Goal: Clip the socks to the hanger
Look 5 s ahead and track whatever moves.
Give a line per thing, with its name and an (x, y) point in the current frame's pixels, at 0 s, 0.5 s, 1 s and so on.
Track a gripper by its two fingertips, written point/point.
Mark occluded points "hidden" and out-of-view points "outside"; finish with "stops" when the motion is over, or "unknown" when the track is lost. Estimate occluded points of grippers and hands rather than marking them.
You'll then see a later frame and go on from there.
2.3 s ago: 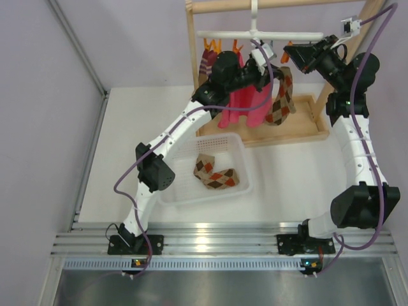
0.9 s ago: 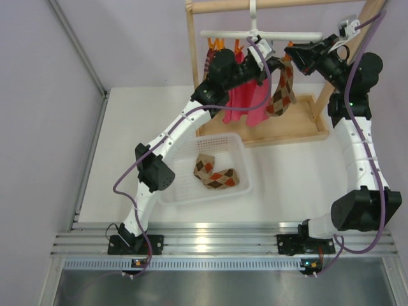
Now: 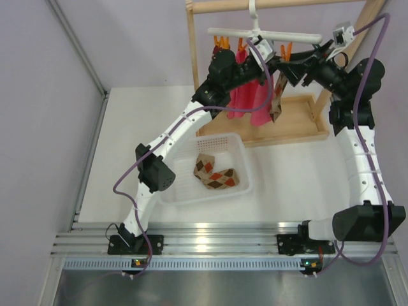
teal clothes peg: hidden hidden (312, 59) (311, 59) (310, 61) (310, 62) (309, 63) (307, 63) (305, 63) (303, 65) hidden
robot's left gripper: (284, 59)/(284, 60) (285, 64)/(285, 64) (284, 62)/(284, 63) (283, 65)/(284, 66) (281, 67)/(281, 67) (281, 67)/(281, 68) (271, 65)/(276, 74) (294, 63)/(299, 74) (299, 67)/(305, 78) (302, 64)/(309, 76) (305, 63)/(309, 68)
robot's right gripper: (277, 63)/(286, 56) (283, 86)/(294, 77) (278, 70)/(284, 65) (306, 56)/(315, 48) (316, 56)/(331, 50) (310, 56)/(314, 53) (309, 56)/(311, 55) (307, 56)/(309, 55) (304, 57)/(305, 56) (304, 58)/(305, 57) (301, 59)/(305, 58)

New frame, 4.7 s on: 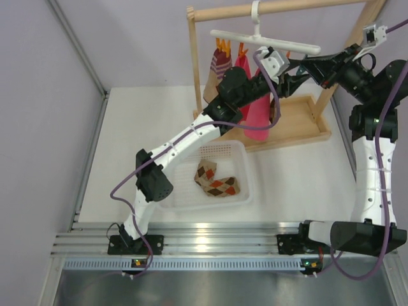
brown argyle sock: (275, 97) (275, 97) (274, 98) (273, 98) (272, 99) (271, 98) (270, 98) (271, 98) (271, 97) (271, 95) (272, 89)
orange clothes peg: (284, 59) (284, 59) (282, 59) (279, 59) (278, 60) (277, 60) (276, 60) (276, 60) (276, 59) (276, 57) (275, 54)
teal clothes peg: (302, 66) hidden (303, 63) (300, 63) (298, 65) (296, 66) (295, 67) (294, 69) (293, 72) (294, 68) (295, 64)
robot's left gripper: (303, 62)/(310, 74) (305, 63)/(309, 68) (303, 63)/(306, 69) (302, 65)/(303, 70) (300, 68)/(300, 73) (299, 69)/(299, 75) (298, 70)/(298, 76) (298, 71)/(298, 76) (293, 79)/(294, 95) (243, 108)/(245, 124) (200, 161)/(206, 166)
robot's right gripper: (302, 60)/(304, 59) (295, 62)/(307, 55) (307, 52)/(313, 41) (305, 66)/(309, 51) (296, 74)/(299, 58) (290, 74)/(292, 61) (288, 70)/(290, 58) (289, 64)/(289, 61) (289, 61)/(290, 59) (291, 55)/(291, 53) (292, 50)/(292, 49)

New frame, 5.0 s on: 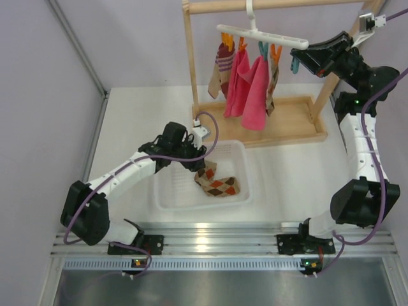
brown argyle sock: (215, 182) (215, 182) (216, 183) (217, 185) (218, 187) (219, 186) (224, 168) (235, 137) (251, 120) (268, 104) (276, 97)
robot's left gripper: (200, 161)/(205, 166) (197, 162)/(208, 166) (199, 166)/(209, 169) (201, 166)/(213, 170) (204, 164)/(216, 168) (209, 168)/(217, 172) (224, 153)/(224, 153) (255, 113)/(255, 113) (282, 85)/(282, 85) (282, 78)/(282, 78) (283, 76)/(283, 76)
robot's right gripper: (292, 50)/(292, 49) (292, 50)/(293, 48) (292, 50)/(293, 48) (292, 50)/(293, 48) (292, 50)/(293, 49) (292, 50)/(293, 49) (292, 50)/(293, 48) (295, 45)/(296, 44) stops

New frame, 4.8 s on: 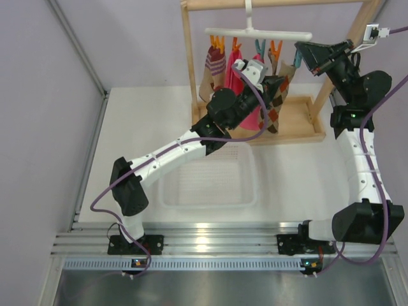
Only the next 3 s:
robot's left gripper: (283, 77)/(283, 77) (284, 74)/(284, 74) (286, 70)/(286, 70) (287, 70)/(287, 70) (277, 68)/(292, 77) (236, 92)/(258, 106) (163, 129)/(184, 138)
robot's right gripper: (297, 42)/(298, 42) (295, 45)/(296, 44) (294, 45)/(295, 45) (292, 46)/(296, 43) (293, 48)/(302, 46) (304, 47)/(320, 45) (303, 104)/(327, 94)

